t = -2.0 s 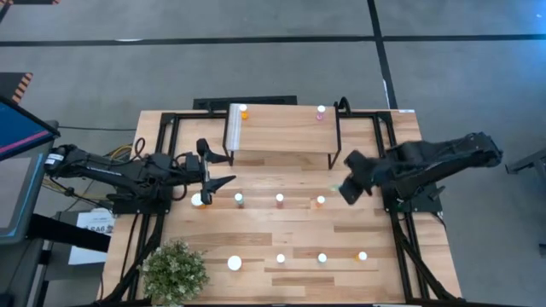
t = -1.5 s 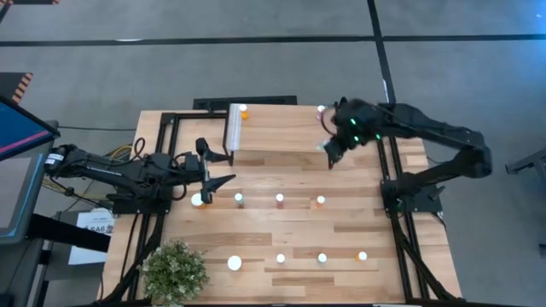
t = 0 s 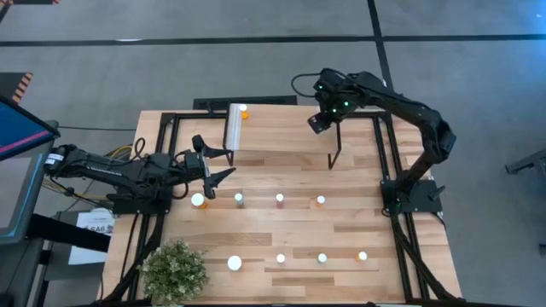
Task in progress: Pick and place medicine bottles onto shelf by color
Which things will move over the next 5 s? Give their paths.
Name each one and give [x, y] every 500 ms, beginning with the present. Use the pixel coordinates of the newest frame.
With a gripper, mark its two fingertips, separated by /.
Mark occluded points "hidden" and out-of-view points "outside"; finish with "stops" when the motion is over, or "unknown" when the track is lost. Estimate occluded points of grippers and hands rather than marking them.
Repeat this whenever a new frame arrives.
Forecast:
orange medicine bottle: [320, 202] [320, 202] [320, 202] [316, 203] [312, 203] [308, 204] [308, 204] [308, 204] [308, 203] [306, 200] [303, 196]
robot's left gripper: [232, 152]/[236, 168] [232, 153]/[236, 169] [232, 152]/[236, 168] [232, 153]/[236, 168] [232, 153]/[236, 169] [232, 153]/[236, 169] [232, 153]/[236, 168] [232, 153]/[236, 168] [232, 153]/[236, 169] [232, 153]/[236, 169] [251, 167]/[252, 184]
robot's right gripper: [318, 128]/[326, 123] [331, 135]/[339, 128] [328, 194]/[332, 184] [323, 204]/[327, 195] [322, 204]/[326, 195] [321, 205]/[325, 196] [312, 213]/[316, 203] [309, 211]/[315, 201] [311, 209]/[314, 204] [309, 207]/[312, 202] [309, 200]/[310, 195]

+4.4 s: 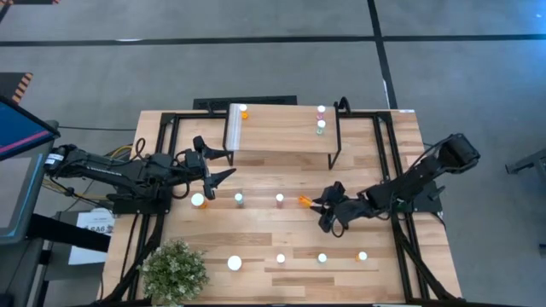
orange medicine bottle: [306, 201] [304, 196] [299, 195] [295, 197] [292, 200] [288, 204] [284, 201] [279, 196] [276, 192] stops
robot's left gripper: [232, 153]/[236, 169] [245, 165]/[247, 181] [275, 178]/[275, 195] [287, 191]/[283, 210] [286, 198]/[282, 211] [285, 199]/[283, 206] [284, 197]/[283, 202] [279, 188]/[277, 194] [274, 185]/[272, 191] stops
robot's right gripper: [310, 208]/[312, 202] [309, 202]/[310, 196] [307, 200]/[307, 194] [297, 209]/[297, 202] [295, 210]/[295, 203] [295, 211]/[295, 204] [299, 218]/[298, 205] [305, 220]/[303, 204] [289, 197]/[291, 181] [279, 198]/[281, 182] [279, 195]/[280, 183]

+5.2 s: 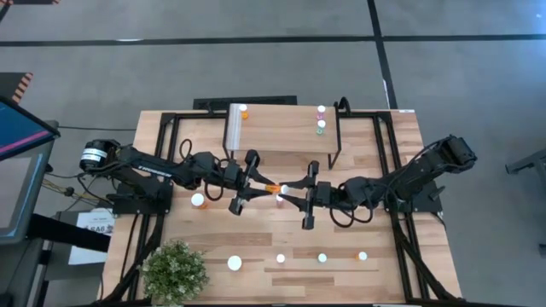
orange medicine bottle: [276, 188] [277, 187] [289, 159] [303, 113] [299, 106] [298, 112] stops
robot's left gripper: [274, 185]/[272, 192] [277, 177]/[274, 189] [259, 154]/[263, 168] [259, 154]/[262, 168] [259, 155]/[262, 169] [259, 155]/[262, 169] [259, 155]/[262, 169] [259, 155]/[262, 169] [253, 154]/[256, 168] stops
robot's right gripper: [279, 194]/[280, 185] [279, 193]/[280, 184] [288, 161]/[291, 153] [299, 114]/[304, 109] [293, 106]/[298, 102] [295, 111]/[300, 107] [294, 114]/[301, 109] [295, 114]/[303, 108] [305, 130]/[312, 121] [300, 207]/[304, 195] [292, 211]/[296, 200]

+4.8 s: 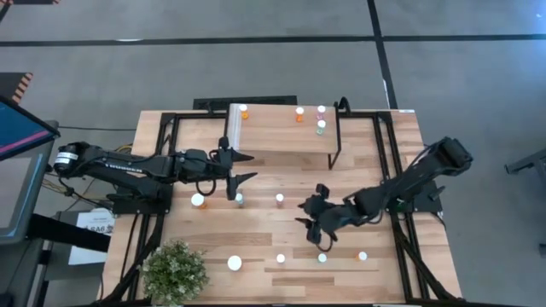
pink medicine bottle: [280, 200] [280, 200] [280, 200] [280, 200] [280, 200] [280, 200] [284, 186] [296, 143] [300, 135] stops
robot's right gripper: [295, 218]/[298, 205] [287, 207]/[291, 196] [285, 206]/[288, 195] [276, 204]/[279, 194] [274, 205]/[276, 196] [274, 204]/[276, 198] [276, 192]/[277, 186] [288, 139]/[292, 134] [293, 131]/[297, 127] [292, 133]/[298, 128] [289, 138]/[295, 133]

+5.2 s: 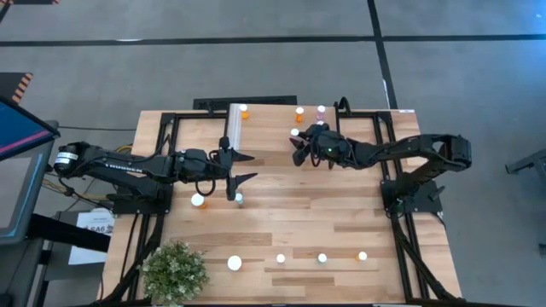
green medicine bottle: [320, 128] [314, 132] [309, 136] [308, 141] stops
robot's left gripper: [255, 159]/[257, 173] [255, 159]/[257, 173] [255, 159]/[257, 173] [255, 159]/[257, 173] [255, 159]/[257, 173] [255, 160]/[257, 173] [265, 165]/[267, 179] [271, 162]/[273, 174] stops
robot's right gripper: [289, 139]/[296, 134] [289, 143]/[295, 137] [291, 145]/[297, 140] [295, 147]/[302, 142] [299, 140]/[306, 135] [307, 143]/[313, 136] [318, 146]/[324, 138] [316, 152]/[322, 143] [316, 146]/[323, 136] [316, 149]/[321, 139] [318, 155]/[323, 144]

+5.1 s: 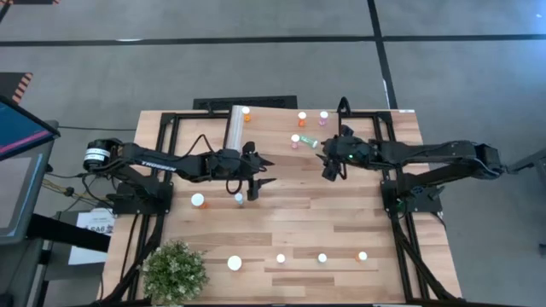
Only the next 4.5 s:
green medicine bottle: [309, 142] [309, 141] [309, 141] [311, 149] [315, 162] [304, 180] [299, 186] [296, 184] [297, 186] [300, 176]
robot's left gripper: [274, 165]/[276, 178] [274, 165]/[275, 178] [274, 165]/[275, 178] [274, 165]/[275, 178] [282, 176]/[282, 191] [280, 165]/[283, 180] [286, 169]/[290, 184] stops
robot's right gripper: [315, 155]/[320, 144] [311, 148]/[316, 138] [311, 148]/[315, 140] [315, 146]/[318, 140] [319, 171]/[321, 163] [309, 194]/[309, 186] [303, 193]/[304, 185] [301, 193]/[302, 185] [297, 191]/[298, 183] [295, 181]/[296, 173]

